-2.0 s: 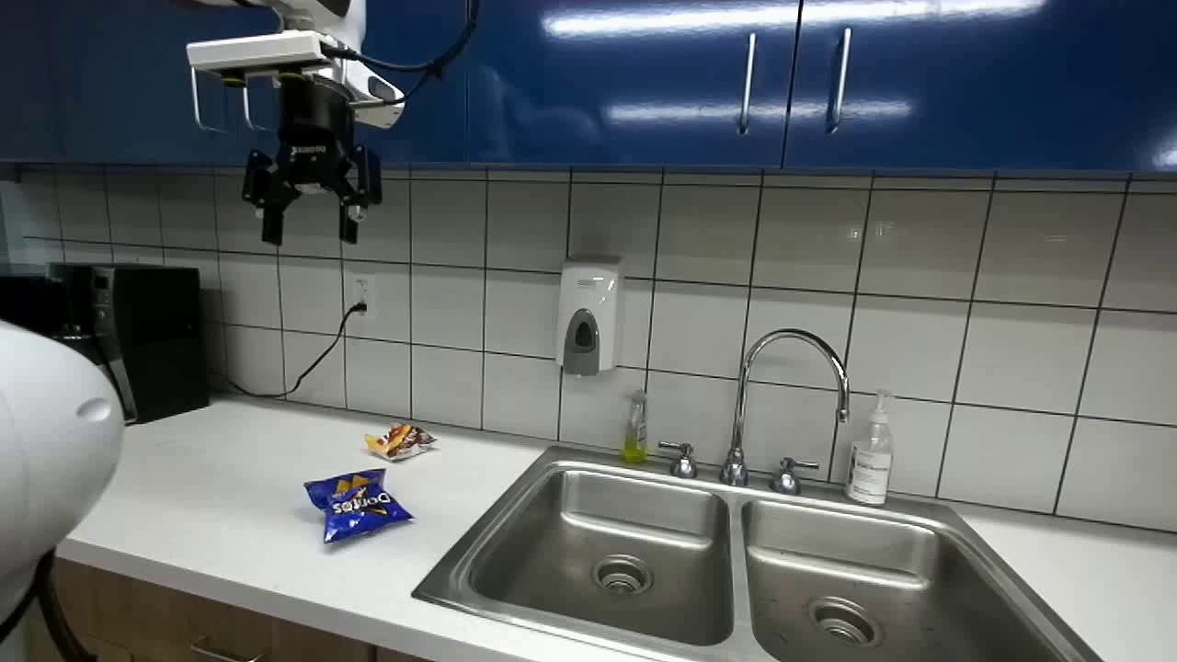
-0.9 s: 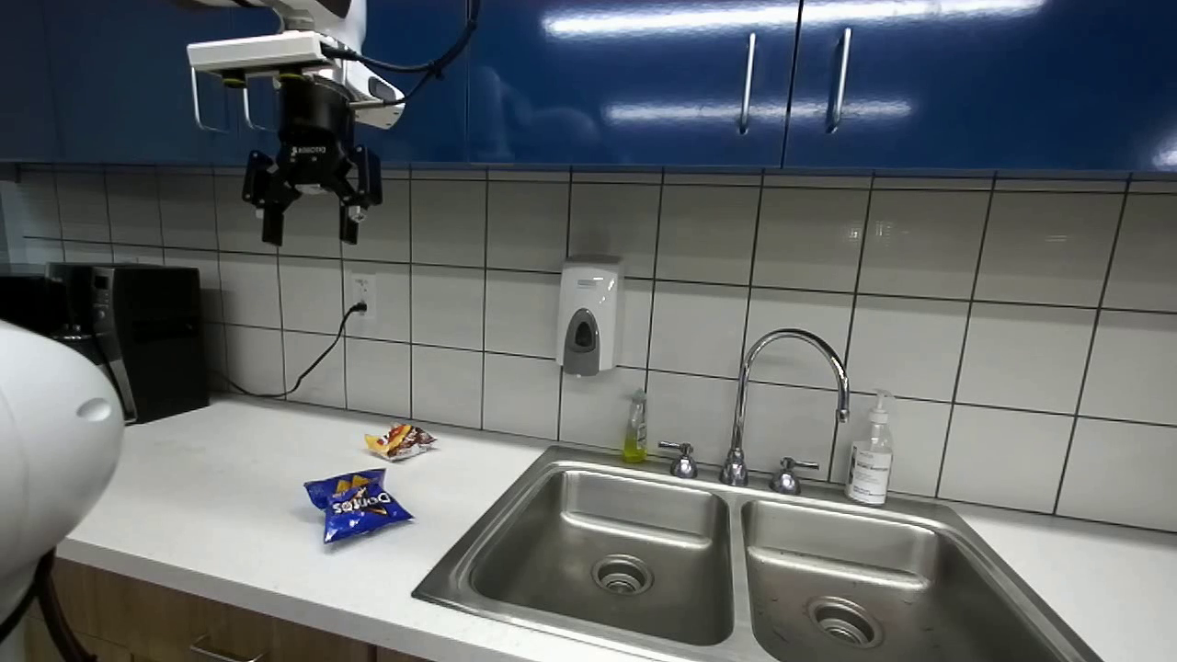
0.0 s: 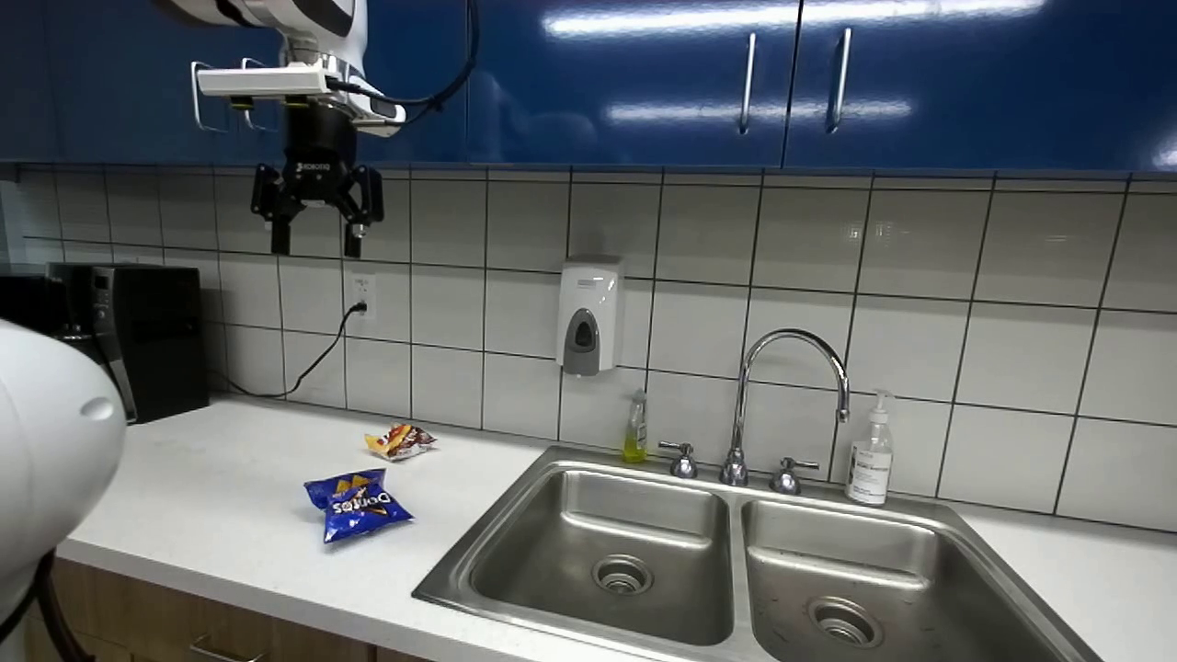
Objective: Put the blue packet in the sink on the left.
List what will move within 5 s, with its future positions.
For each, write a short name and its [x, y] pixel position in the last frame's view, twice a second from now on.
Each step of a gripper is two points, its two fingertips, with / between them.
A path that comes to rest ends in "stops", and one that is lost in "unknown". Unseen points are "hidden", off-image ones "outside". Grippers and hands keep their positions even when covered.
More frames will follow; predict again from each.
gripper: [354, 258]/[285, 255] [350, 277]/[281, 274] [353, 315]/[285, 312] [353, 355]/[287, 351] [359, 395]/[295, 390] [368, 431]/[309, 425] [378, 452]/[323, 445] [380, 457]/[325, 449] [379, 460]/[324, 453] [374, 473]/[319, 465] [367, 484]/[312, 475]

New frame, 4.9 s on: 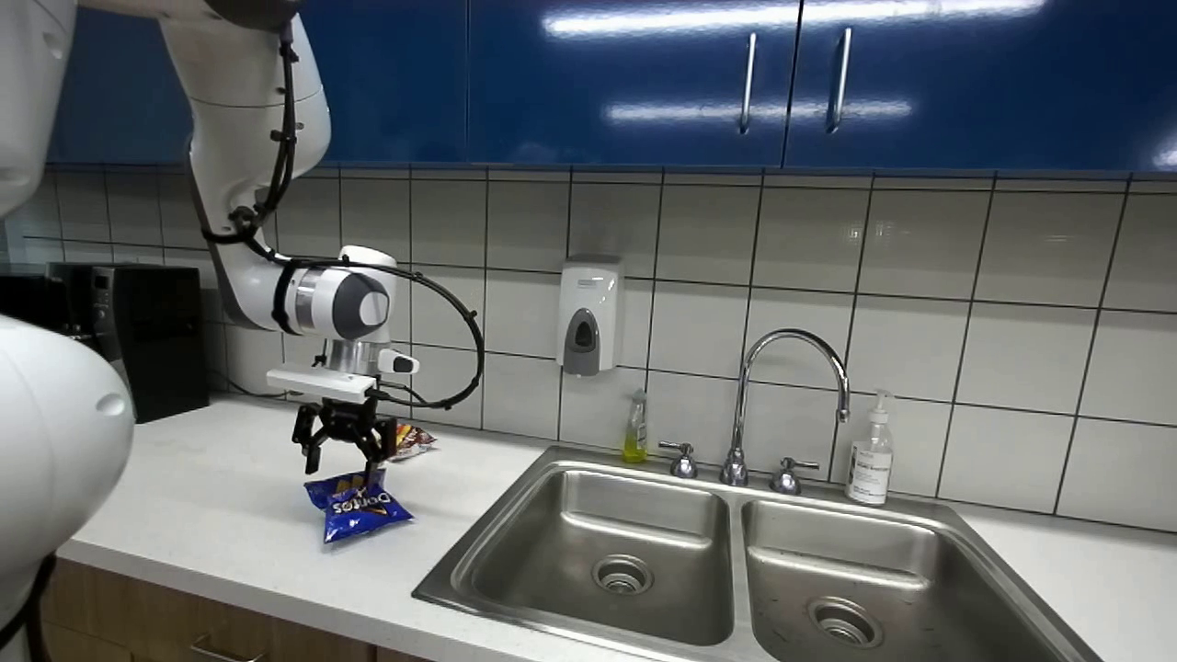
blue Doritos packet: [357, 506] [357, 506] [356, 506] [353, 506] [354, 505] [358, 501] [365, 489] [376, 474] [401, 470] [434, 485] [465, 508]
gripper: [368, 483]/[313, 474] [366, 492]/[313, 482] [370, 497]/[318, 487] [366, 503]/[328, 495] [358, 498]/[350, 496] [358, 493]/[357, 493] [363, 477]/[363, 476] [372, 459]/[371, 459] [402, 461]/[401, 461] [437, 474]/[436, 474] [470, 498]/[470, 498]

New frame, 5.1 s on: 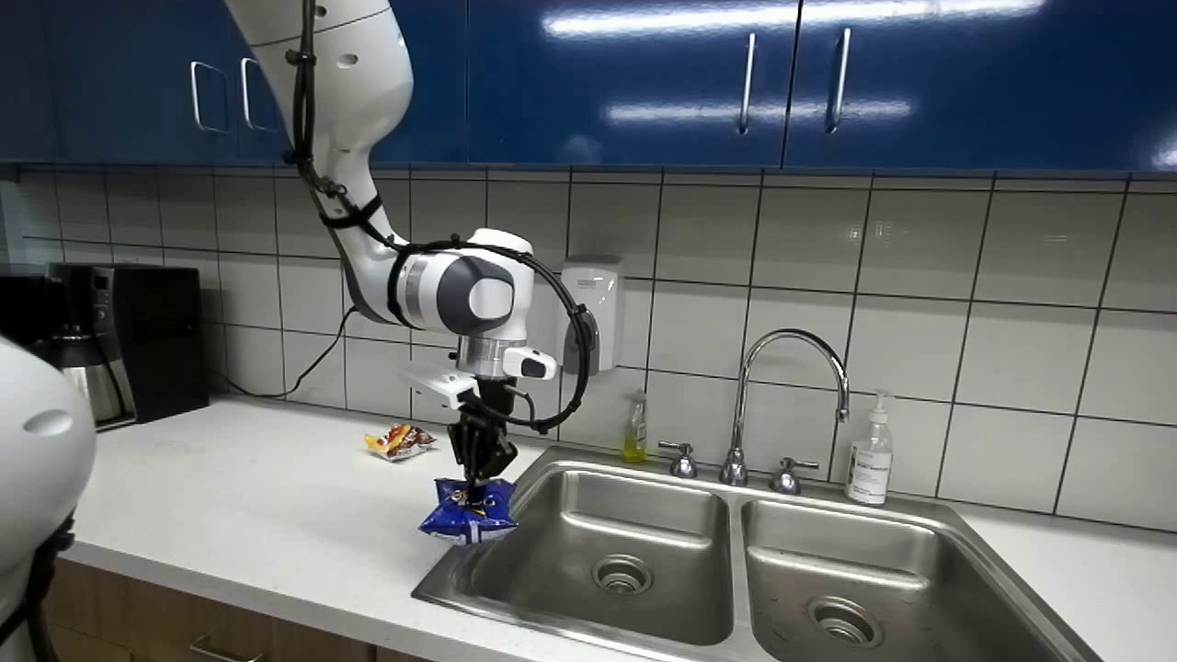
blue Doritos packet: [469, 511] [486, 519] [487, 519] [490, 520] [502, 528] [528, 549] [559, 563] [573, 575] [587, 587] stops
gripper: [474, 501]/[474, 500] [490, 509]/[490, 508] [492, 509]/[492, 509] [492, 510]/[492, 510] [506, 518]/[506, 518] [532, 541]/[531, 540] [561, 552]/[560, 552] [579, 561]/[579, 561] [592, 577]/[591, 577] [594, 588]/[594, 587] [601, 593]/[587, 583]

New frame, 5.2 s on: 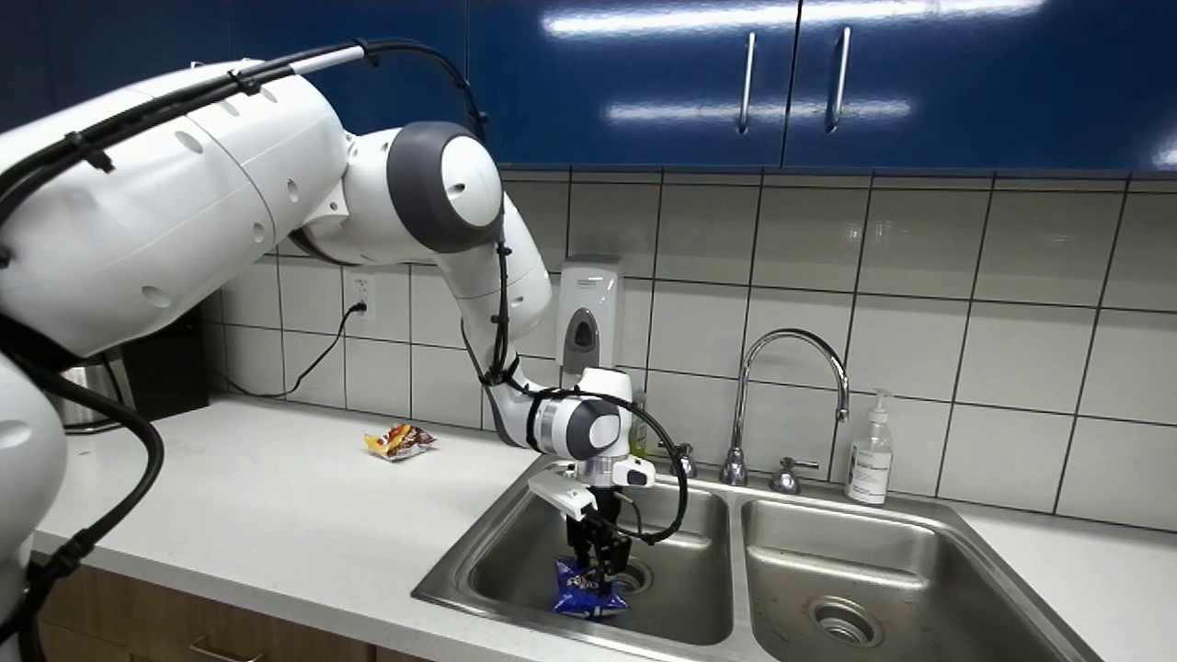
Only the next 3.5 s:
gripper: [605, 594]/[583, 579] [606, 576]/[571, 554] [598, 550]/[563, 528] [585, 525]/[547, 506] [556, 522]/[511, 505] [510, 525]/[458, 511] [467, 521]/[409, 510] [454, 520]/[394, 509]

